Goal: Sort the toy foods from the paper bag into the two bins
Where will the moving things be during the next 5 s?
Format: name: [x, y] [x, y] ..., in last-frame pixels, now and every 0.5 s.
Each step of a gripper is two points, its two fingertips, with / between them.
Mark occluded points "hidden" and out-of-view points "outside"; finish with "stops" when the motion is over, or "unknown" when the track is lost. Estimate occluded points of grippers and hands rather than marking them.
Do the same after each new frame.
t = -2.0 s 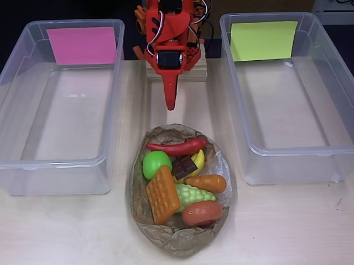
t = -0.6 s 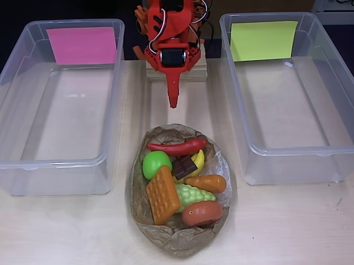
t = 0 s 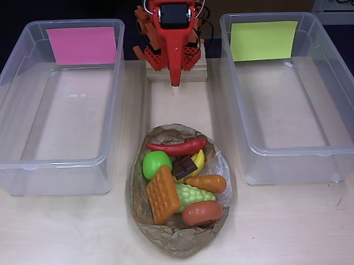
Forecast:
orange toy waffle: [163, 195] [163, 195] [163, 195] [163, 195] [162, 196] [162, 197] [163, 193] [183, 159] [245, 91] [294, 54] [282, 85]
gripper: [175, 87]/[175, 87] [167, 136]/[167, 136] [188, 170]/[176, 176] [180, 184]/[156, 198] [178, 188]/[163, 197] [173, 192]/[161, 200] [172, 187]/[166, 192] [183, 169]/[179, 173] [249, 87]/[245, 91] [306, 42]/[303, 46] [286, 81]/[283, 84]

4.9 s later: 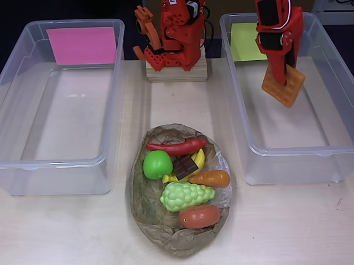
orange toy waffle: [283, 83] [276, 92] [278, 94] stops
orange toy croissant: [211, 178] [211, 178] [211, 178] [211, 178] [211, 178] [211, 178] [210, 179] [209, 179] [211, 176] [234, 164] [260, 135]
light green toy grapes: [186, 196] [186, 196] [186, 196] [186, 196] [186, 196] [186, 196] [186, 196] [183, 196] [180, 196] stops
brown toy donut: [199, 216] [199, 216] [199, 216] [199, 216] [199, 216] [199, 216] [199, 217] [198, 217] [197, 217] [189, 217] [188, 218]
gripper: [291, 77]/[288, 80] [288, 85]/[281, 94] [297, 83]/[295, 93] [281, 108]/[281, 117] [251, 137]/[263, 153] [218, 143]/[227, 164] [214, 157]/[221, 181] [214, 166]/[219, 188] [214, 168]/[215, 173] [232, 157]/[234, 162] [270, 81]/[271, 84]

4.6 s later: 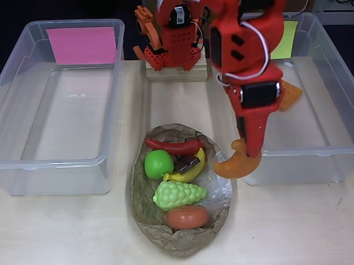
orange toy croissant: [239, 162] [265, 128] [291, 94] [299, 99] [302, 109] stops
gripper: [242, 149]/[244, 154] [281, 62]/[282, 65] [308, 61]/[303, 67] [300, 83]/[287, 101] [304, 87]/[299, 103] [269, 109]/[276, 122] [203, 126]/[202, 132] [184, 129]/[183, 129] [175, 143]/[174, 148] [165, 147]/[150, 179] [168, 151]/[144, 186]

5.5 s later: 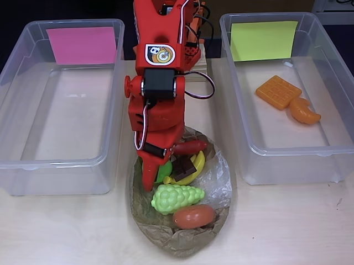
green toy apple: [158, 169] [151, 150] [110, 111] [62, 87] [55, 105] [43, 105] [44, 98] [52, 110] [58, 113] [42, 109] [50, 110]
red toy chili pepper: [178, 147] [178, 147] [178, 147] [178, 147] [178, 147] [178, 147] [178, 147] [178, 147] [178, 150] [176, 155] [178, 158]
dark toy chocolate bar: [183, 168] [181, 169] [181, 169] [181, 169] [181, 169] [181, 169] [181, 169] [181, 169] [180, 169] [176, 168] [192, 167]
gripper: [167, 160]/[152, 186] [165, 149]/[156, 170] [122, 114]/[107, 130] [73, 81]/[48, 90] [68, 79]/[38, 85] [74, 77]/[33, 86] [93, 81]/[63, 95] [164, 122]/[155, 147] [178, 140]/[170, 158] [181, 139]/[171, 158] [184, 153]/[179, 167]

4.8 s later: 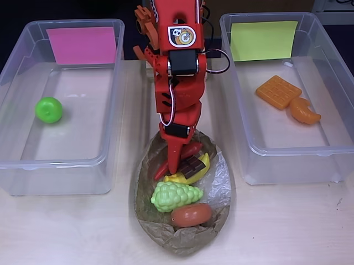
green toy apple: [49, 110] [53, 111] [48, 111] [51, 107] [54, 102] [56, 100] [50, 104] [43, 107] stops
red toy chili pepper: [178, 159] [178, 156] [180, 140] [139, 135] [98, 130] [66, 126] stops
light green toy grapes: [175, 196] [175, 196] [175, 196] [175, 196] [175, 196] [175, 196] [175, 198] [174, 200] [174, 198] [174, 180] [142, 131]
brown toy donut: [191, 215] [188, 218] [188, 218] [188, 218] [188, 218] [188, 217] [191, 217] [193, 217] [196, 216] [188, 213] [173, 211]
dark toy chocolate bar: [191, 167] [193, 168] [188, 165] [188, 165] [188, 165] [188, 166] [186, 169] [184, 172] [184, 172] [183, 168] [179, 168]
gripper: [184, 149]/[177, 168] [184, 152]/[181, 161] [186, 138]/[183, 148] [136, 106]/[127, 112] [90, 78]/[67, 82] [99, 79]/[80, 82] [157, 142]/[152, 159] [174, 175]/[174, 199] [171, 190]/[172, 210] [172, 173]/[173, 189] [161, 136]/[158, 147]

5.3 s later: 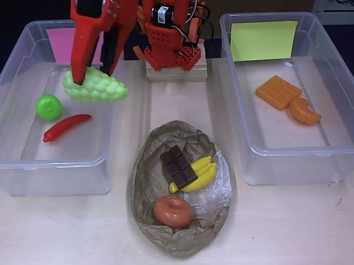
red toy chili pepper: [66, 126] [58, 130] [50, 133] [44, 136] stops
light green toy grapes: [94, 86] [99, 91] [103, 96] [107, 100] stops
brown toy donut: [173, 211] [173, 211] [173, 211] [173, 211] [173, 211] [173, 211] [175, 210] [179, 205] [182, 201] [177, 197] [173, 193]
gripper: [107, 85]/[91, 88] [89, 62]/[69, 62] [87, 69]/[62, 67] [89, 71]/[63, 70] [123, 112]/[107, 124] [171, 162]/[158, 194] [176, 181]/[169, 220] [173, 197]/[169, 234] [174, 201]/[173, 218] [177, 185]/[176, 207] [188, 182]/[189, 194]

